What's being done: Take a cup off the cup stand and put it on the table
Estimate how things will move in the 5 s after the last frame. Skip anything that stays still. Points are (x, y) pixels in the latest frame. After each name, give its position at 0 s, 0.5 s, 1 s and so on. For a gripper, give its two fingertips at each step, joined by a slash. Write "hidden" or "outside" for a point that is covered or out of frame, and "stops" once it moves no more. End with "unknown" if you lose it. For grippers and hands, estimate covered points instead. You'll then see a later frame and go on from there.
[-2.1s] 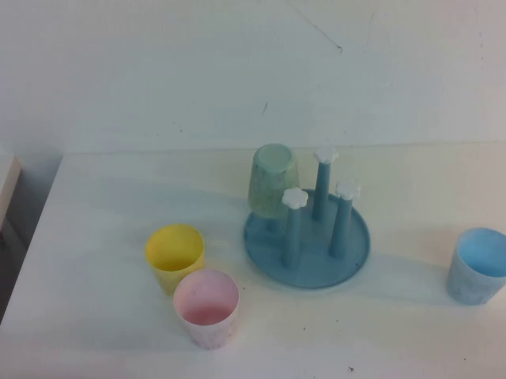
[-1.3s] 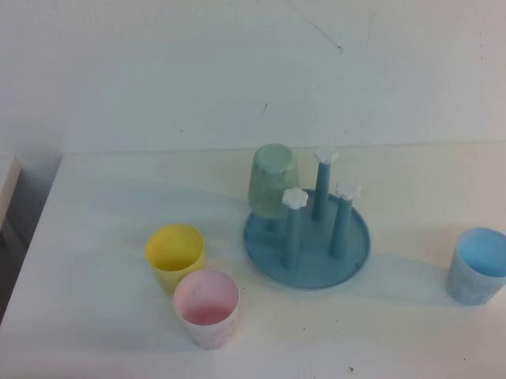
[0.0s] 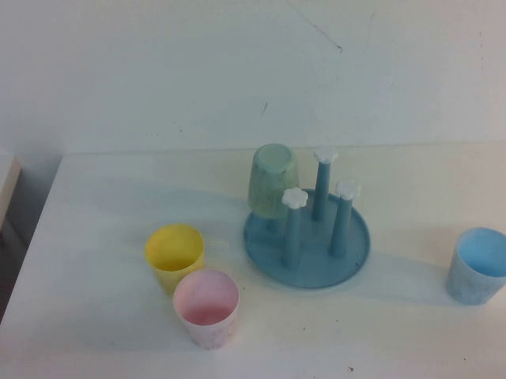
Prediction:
green cup: (274, 181) (274, 181) (274, 181) (274, 181) (274, 181) (274, 181) (274, 181) (274, 182) (274, 181) (276, 172) (282, 128)
robot's left gripper: outside (5, 347)/(5, 347) (77, 311)/(77, 311) (120, 187)/(120, 187) (193, 155)/(193, 155) (226, 135)/(262, 156) (256, 137)/(300, 158) (261, 159)/(302, 178) (253, 165)/(293, 186) (256, 168)/(290, 185) (263, 101)/(300, 118)

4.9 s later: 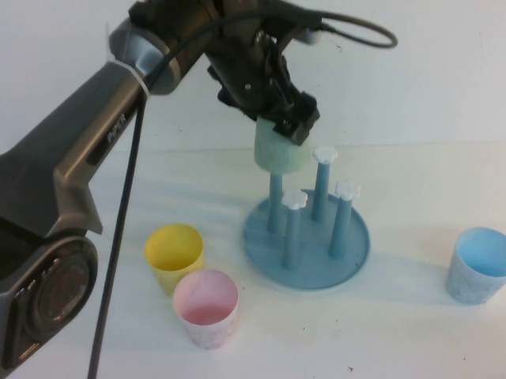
green cup: (281, 137) (285, 90) (293, 207) (267, 255) (290, 249) (310, 236) (323, 169) (323, 168) (321, 167) (311, 158) (310, 157)
robot's left gripper: (262, 116)/(298, 133) (258, 68)/(300, 83) (262, 185)/(303, 202) (236, 253)/(280, 251) (298, 245)/(324, 216) (292, 256)/(307, 211) (304, 194)/(313, 135) (303, 193)/(314, 134) (302, 191)/(312, 133) (298, 185)/(310, 132) (297, 181)/(310, 130)
robot's right gripper: outside outside outside outside outside outside (440, 278)/(441, 275) (402, 213)/(408, 180) (316, 222)/(318, 182) (296, 187)/(297, 183) (296, 186)/(297, 182)

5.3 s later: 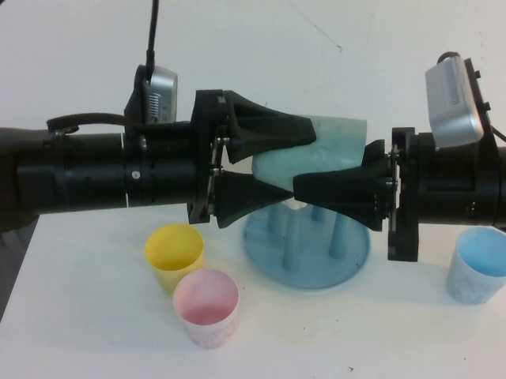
green cup: (310, 157) (306, 159) (337, 162) (399, 228) (448, 282) (440, 287) (425, 282) (426, 289) stops
robot's left gripper: (297, 187)/(315, 135) (204, 140)/(207, 95) (168, 150)/(169, 149) (169, 156)/(169, 156) (126, 186)/(126, 186) outside outside (16, 330)/(17, 330) (60, 347)/(60, 347) (91, 371)/(91, 371) (50, 353)/(50, 353)
robot's right gripper: (296, 184)/(297, 181) (295, 188)/(296, 185) (325, 194)/(327, 190) (429, 258)/(431, 255) (437, 315)/(439, 312) (428, 315)/(430, 313) (410, 306)/(411, 303) (412, 339)/(421, 322) (399, 319)/(413, 295) (431, 252)/(446, 225) (412, 236)/(413, 231)

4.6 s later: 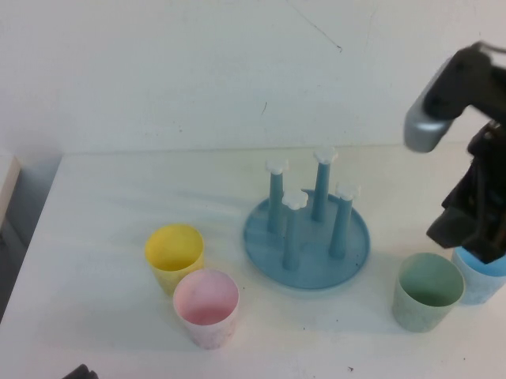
robot's left gripper: (93, 373)/(94, 373) (17, 345)/(18, 345) (1, 341)/(1, 341) (38, 352)/(38, 352) (73, 370)/(73, 370) outside outside outside outside outside outside
robot's right gripper: (434, 237)/(447, 214) (408, 254)/(408, 252) (444, 288)/(444, 288) (452, 313)/(452, 313) outside outside outside outside stops

